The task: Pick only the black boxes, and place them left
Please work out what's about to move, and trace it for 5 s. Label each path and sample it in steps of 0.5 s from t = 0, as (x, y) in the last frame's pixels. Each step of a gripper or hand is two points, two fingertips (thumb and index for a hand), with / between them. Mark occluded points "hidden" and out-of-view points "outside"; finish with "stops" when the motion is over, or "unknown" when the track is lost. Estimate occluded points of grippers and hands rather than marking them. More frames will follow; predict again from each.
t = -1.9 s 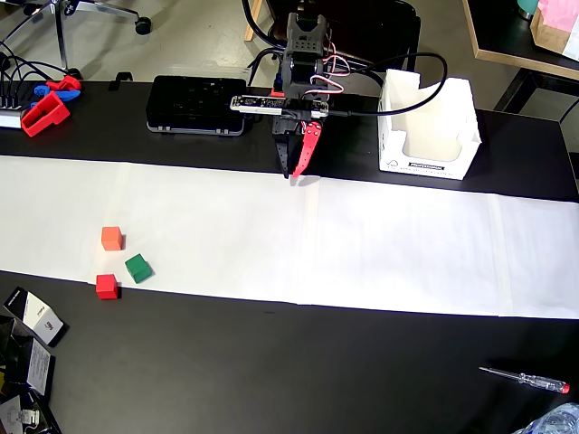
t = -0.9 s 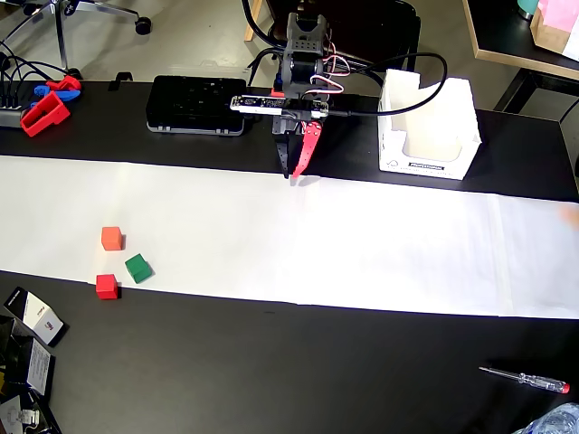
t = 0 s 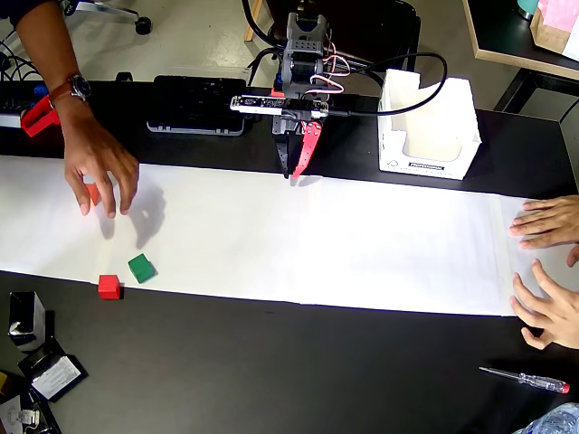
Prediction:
orange cube: (90, 194) (89, 195) hidden hidden (133, 199) (153, 200) (172, 202) (189, 203) (206, 205) (228, 206) (248, 208)
green cube: (141, 269) (72, 213) (34, 183) (41, 180) (55, 182) (73, 183) (90, 185) (106, 186) (118, 186) hidden hidden
red cube: (109, 287) (111, 287) (122, 290) (118, 271) (110, 248) (131, 250) (151, 252) hidden hidden (1, 210) (14, 210)
black and white box: (27, 321) (23, 328) (5, 237) (4, 213) (9, 212) (27, 213) (44, 214) (59, 216) (74, 217) (95, 219) (115, 220)
black and white box: (52, 370) (52, 370) (52, 370) hidden hidden (0, 184) (4, 182) hidden hidden (43, 182) (60, 183)
hand with wristwatch on the left: (85, 214)/(111, 216) (54, 210)/(73, 218) (80, 275)/(110, 299) (52, 277)/(76, 287) (5, 259)/(18, 246) outside outside outside outside outside outside
hand without watch on the left: outside (13, 351)/(48, 316) outside outside outside (2, 136)/(14, 146) outside outside (35, 146)/(50, 159) outside outside
upper right hand: (570, 266)/(520, 244) (571, 266)/(522, 244) (575, 254)/(531, 244) (576, 251)/(534, 238) (575, 250)/(535, 231) (576, 243)/(538, 226) (577, 233)/(544, 217) (577, 231)/(549, 214) (577, 237)/(545, 216) (574, 243)/(545, 213) (577, 225)/(548, 200)
lower right hand: (575, 291)/(536, 260) (577, 291)/(548, 261) (572, 249)/(535, 250) (573, 242)/(535, 244) (575, 246)/(540, 241) (577, 247)/(557, 245) (577, 245)/(557, 240) (577, 242)/(553, 233) (577, 239)/(557, 234) outside (577, 237)/(566, 231)
gripper: (291, 179)/(291, 179) (291, 179)/(291, 179) (291, 179)/(291, 179) (291, 179)/(291, 179) (291, 179)/(291, 179) (291, 179)/(291, 179) (291, 179)/(291, 179) (291, 179)/(291, 179) (291, 179)/(291, 179) (292, 166)/(324, 169) (284, 131)/(347, 139)

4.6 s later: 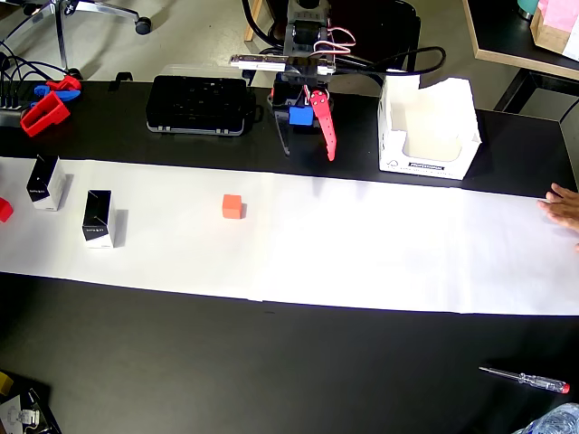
orange cube: (233, 206) (252, 208) (270, 208) (290, 209) (309, 211) (328, 212) (340, 213) (351, 214) (365, 214) (382, 215) (400, 216)
green cube: hidden hidden hidden hidden hidden hidden hidden (0, 204) (3, 204) (14, 203) (29, 204)
red cube: (3, 210) (17, 211) (32, 212) (47, 213) (63, 214) (80, 215) (91, 216) (101, 217) (114, 217) (131, 218) (149, 218)
black and white box: (100, 219) (119, 220) (135, 221) (155, 222) (174, 223) (191, 229) (198, 249) (206, 264) (223, 263) (291, 217) (402, 121)
black and white box: (46, 183) (63, 184) (79, 184) (94, 185) (108, 187) (123, 188) (134, 189) (144, 189) (158, 189) (175, 190) (194, 191)
black and white box: hidden hidden hidden (0, 230) (4, 229) (15, 229) (24, 230) (33, 231) (45, 231) (61, 232) (77, 233)
upper right hand: (576, 248)/(546, 215) (577, 220)/(548, 196) (577, 231)/(556, 210) (577, 244)/(558, 210) (577, 228)/(558, 196) (577, 225)/(559, 192) (577, 223)/(559, 192) (577, 217)/(556, 189) (577, 214)/(554, 183) (576, 226)/(557, 183) (576, 232)/(556, 181)
gripper: (292, 162)/(331, 165) (279, 127)/(342, 137) (218, 149)/(278, 170) (174, 178)/(234, 198) (157, 203)/(215, 227) (166, 208)/(222, 226) (189, 252)/(200, 256) (176, 207)/(243, 232) (214, 279)/(280, 291) (257, 231)/(281, 236) (419, 132)/(443, 123)

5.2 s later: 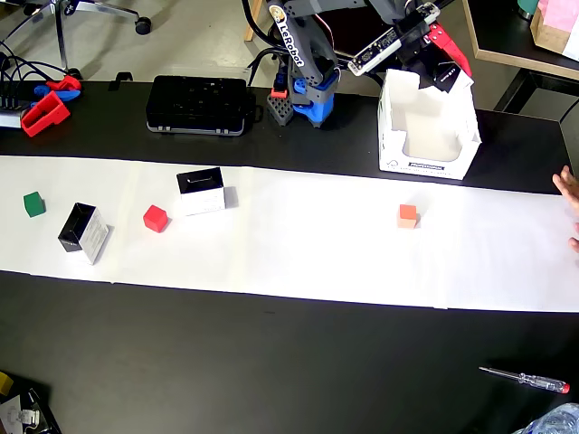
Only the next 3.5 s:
orange cube: (407, 216) (427, 218) (440, 219) (454, 220) (469, 221) (485, 223) (500, 224) (517, 226)
green cube: (34, 204) (51, 205) (63, 206) (76, 206) (91, 207) (107, 209) (123, 210) (143, 211)
red cube: (156, 219) (176, 220) (190, 221) (205, 222) (222, 223) (241, 225) (259, 226) (280, 227)
black and white box: (449, 77) (443, 98) (444, 117) stops
black and white box: (201, 191) (222, 192) (236, 193) (252, 194) (270, 195) (293, 193) (334, 180) (418, 109)
black and white box: (83, 233) (104, 235) (118, 236) (133, 237) (149, 238) (168, 240) (186, 241) (207, 243)
upper right hand: (576, 227)/(554, 177) (577, 214)/(562, 184) (577, 223)/(557, 178) (577, 207)/(562, 180) (577, 219)/(554, 173) (577, 222)/(563, 167) (577, 209)/(566, 178) (577, 202)/(567, 176)
lower right hand: (577, 236)/(570, 241) (577, 229)/(568, 227) (577, 236)/(567, 239) (577, 231)/(560, 224) outside (577, 232)/(568, 236) (577, 222)/(569, 219) outside
gripper: (449, 97)/(470, 85) (434, 111)/(461, 109) (443, 115)/(495, 98) (347, 155)/(398, 167) (269, 161)/(285, 203) (281, 190)/(300, 232) (324, 199)/(342, 210) (433, 120)/(455, 111)

